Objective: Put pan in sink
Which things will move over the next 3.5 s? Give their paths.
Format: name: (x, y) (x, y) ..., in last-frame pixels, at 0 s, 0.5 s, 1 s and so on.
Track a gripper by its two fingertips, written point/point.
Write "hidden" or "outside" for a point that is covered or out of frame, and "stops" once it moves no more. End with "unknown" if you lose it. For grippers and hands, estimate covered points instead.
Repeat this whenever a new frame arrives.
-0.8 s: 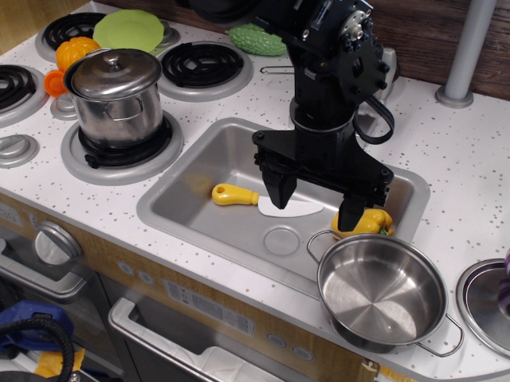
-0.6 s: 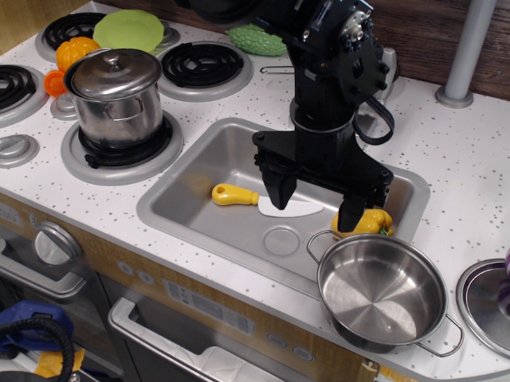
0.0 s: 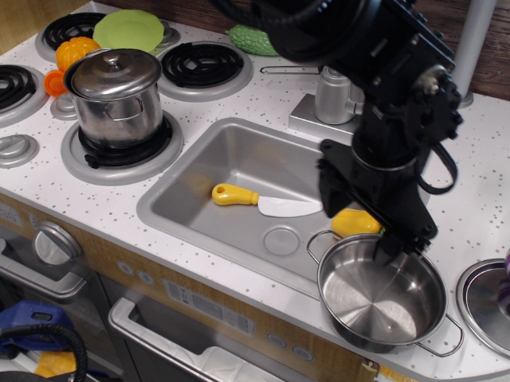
shallow steel pan with two handles: (382, 293) (382, 293) (382, 293) (382, 293) (386, 293) (387, 291) (324, 232) (266, 182)
black robot gripper: (331, 216)/(381, 263) (356, 219)/(395, 270) (371, 220)/(402, 271) (357, 228)/(384, 279) (358, 241)/(372, 272) (355, 249)/(360, 262) (306, 192)/(309, 202) (262, 145)/(263, 155)

